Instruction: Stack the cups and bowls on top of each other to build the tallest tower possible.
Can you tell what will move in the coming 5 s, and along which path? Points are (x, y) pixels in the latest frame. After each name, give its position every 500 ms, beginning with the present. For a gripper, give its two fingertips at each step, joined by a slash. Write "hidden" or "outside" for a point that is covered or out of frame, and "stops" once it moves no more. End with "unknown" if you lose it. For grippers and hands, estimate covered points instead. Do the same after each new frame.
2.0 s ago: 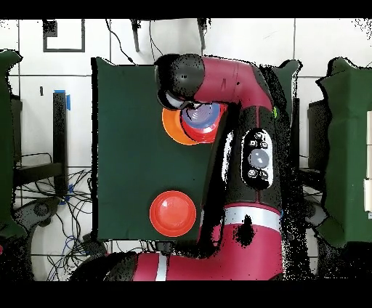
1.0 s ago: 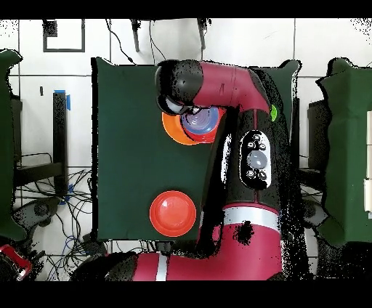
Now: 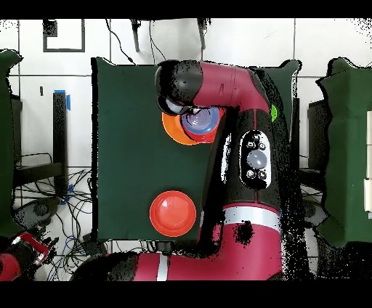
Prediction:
gripper: (188, 102)/(188, 102) (189, 102)/(189, 102) (189, 103)/(189, 103) (186, 100)/(193, 106) (185, 99)/(194, 107) (185, 98)/(195, 107) (183, 94)/(193, 103) (180, 92)/(190, 101) (187, 75)/(198, 85) (193, 50)/(204, 61) (196, 43)/(207, 53)

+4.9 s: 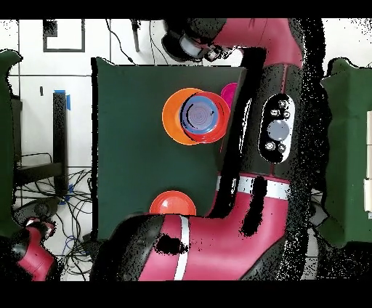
gripper: (196, 43)/(207, 53) (200, 44)/(213, 52) (213, 46)/(225, 53) (225, 52)/(236, 59) (228, 55)/(239, 63) (229, 66)/(239, 73) (231, 74)/(241, 81) (240, 76)/(250, 83) (242, 81)/(252, 87) (236, 91)/(246, 97) (238, 99)/(248, 105)

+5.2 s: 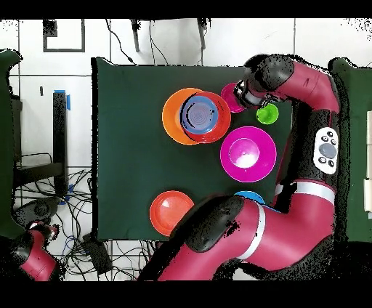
small green cup: (267, 113) (267, 113) (267, 113) (267, 113) (267, 113) (268, 114) (269, 117) (269, 117) (273, 114) (275, 108) (271, 99)
gripper: (239, 99)/(249, 105) (250, 102)/(259, 108) (258, 101)/(267, 108) (260, 102)/(269, 108) (256, 106)/(265, 112) (253, 108)/(262, 114) (255, 112)/(257, 114) (258, 113)/(258, 113) (261, 110)/(261, 110) (263, 104)/(263, 104) (257, 94)/(257, 94)

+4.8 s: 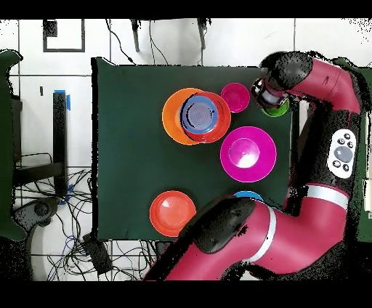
small green cup: (275, 105) (267, 93) (260, 87) (252, 84) (245, 82) (245, 79) (247, 76) (236, 73) (222, 69) (219, 68) (217, 70)
gripper: (262, 100)/(262, 100) (253, 90)/(253, 90) (245, 84)/(245, 84) (237, 83)/(237, 83) (229, 81)/(229, 81) (229, 80)/(229, 80) (232, 76)/(232, 76) (220, 73)/(220, 73) (207, 68)/(207, 68) (204, 65)/(204, 65) (203, 69)/(203, 69)

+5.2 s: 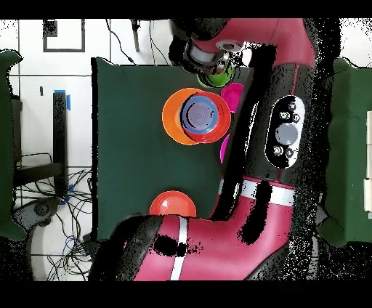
small green cup: (217, 73) (214, 78) (213, 85) (209, 87) (206, 86) (207, 88) (208, 91) (205, 94) (199, 97) stops
gripper: (202, 72)/(202, 72) (200, 77)/(200, 77) (198, 85)/(198, 85) (193, 86)/(193, 86) (191, 85)/(191, 85) (192, 87)/(192, 87) (195, 91)/(195, 91) (191, 94)/(191, 94) (185, 96)/(185, 96) stops

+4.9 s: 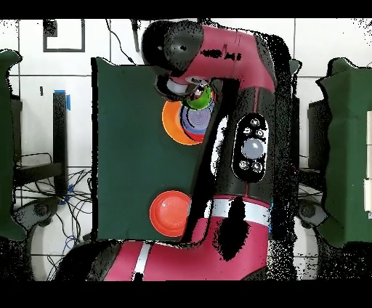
small green cup: (198, 96) (198, 98) (198, 102) (199, 106) (201, 106) (206, 104) (206, 102) stops
gripper: (185, 95)/(185, 95) (185, 96)/(185, 96) (185, 101)/(185, 101) (185, 105)/(185, 105) (187, 104)/(187, 104) (192, 102)/(192, 102) (193, 101)/(193, 101) (194, 97)/(194, 97) stops

